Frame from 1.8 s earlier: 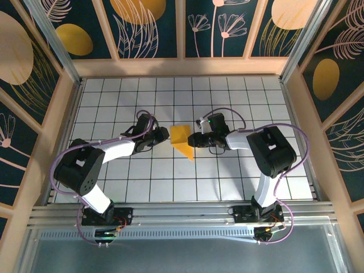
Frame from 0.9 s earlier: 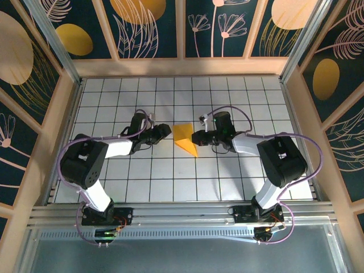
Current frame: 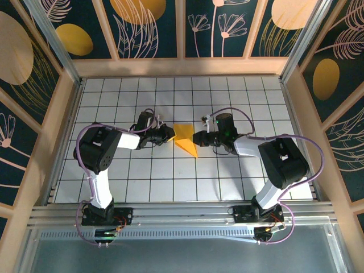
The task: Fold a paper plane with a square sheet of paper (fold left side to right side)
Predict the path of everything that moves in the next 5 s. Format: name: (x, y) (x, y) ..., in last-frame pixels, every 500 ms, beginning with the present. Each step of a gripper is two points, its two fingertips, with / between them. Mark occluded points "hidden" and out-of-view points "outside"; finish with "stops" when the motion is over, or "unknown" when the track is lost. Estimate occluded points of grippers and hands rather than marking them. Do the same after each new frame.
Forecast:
orange folded paper: (185, 139) (187, 140) (187, 140) (188, 140) (188, 141) (187, 142) (186, 143) (185, 144) stops
robot's left gripper: (175, 135)/(176, 134) (178, 136)/(178, 136) (179, 134)/(179, 134) (180, 134)/(180, 134) (180, 134)/(180, 134) (180, 133)/(180, 133) (165, 124)/(169, 120) (157, 131)/(161, 128) (168, 142)/(173, 140) (177, 142)/(182, 140) (180, 141)/(185, 139)
robot's right gripper: (191, 139)/(191, 139) (196, 137)/(201, 137) (186, 152)/(193, 149) (188, 155)/(195, 152) (189, 153)/(195, 151) (192, 152)/(193, 151) (191, 152)/(191, 152) (191, 154)/(191, 154) stops

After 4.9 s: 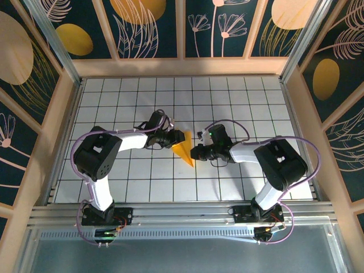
robot's right gripper: (190, 155)/(190, 155) (190, 156)/(190, 156) (189, 157)/(189, 157) (189, 156)/(190, 156) (190, 151)/(194, 152) (188, 146)/(192, 147) (190, 147)/(190, 147) stops

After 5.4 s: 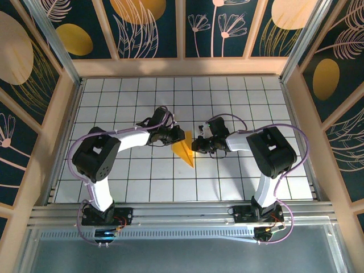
robot's right gripper: (191, 149)/(191, 149) (191, 149)/(191, 150) (191, 150)/(191, 150) (191, 149)/(191, 149) (190, 146)/(193, 146) (191, 145)/(191, 145) (186, 160)/(186, 160) (187, 159)/(187, 159) (189, 162)/(189, 162) stops

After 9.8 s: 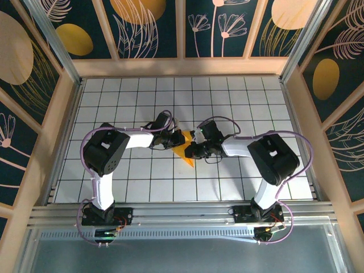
robot's right gripper: (184, 156)/(185, 156) (186, 159)/(186, 159) (187, 160)/(187, 160) (188, 162)/(188, 162) (188, 164)/(188, 164) (189, 166)/(189, 166) (190, 168)/(190, 168) (187, 158)/(187, 158) (186, 157)/(186, 157) (188, 159)/(188, 159) (188, 159)/(188, 159)

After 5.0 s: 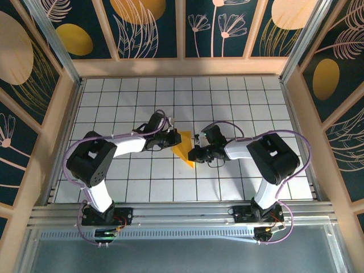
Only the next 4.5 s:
robot's left gripper: (181, 140)/(181, 140) (184, 145)/(184, 145) (186, 142)/(186, 142) (184, 143)/(184, 143) (183, 141)/(183, 141) (175, 128)/(175, 128) (165, 124)/(165, 124) (183, 135)/(183, 135) stops
robot's right gripper: (188, 159)/(188, 159) (188, 159)/(188, 159) (189, 159)/(189, 159) (189, 160)/(189, 160) (189, 160)/(189, 160) (188, 160)/(188, 160) (188, 159)/(188, 159) (188, 159)/(188, 159) (188, 159)/(188, 159) (185, 153)/(185, 153)

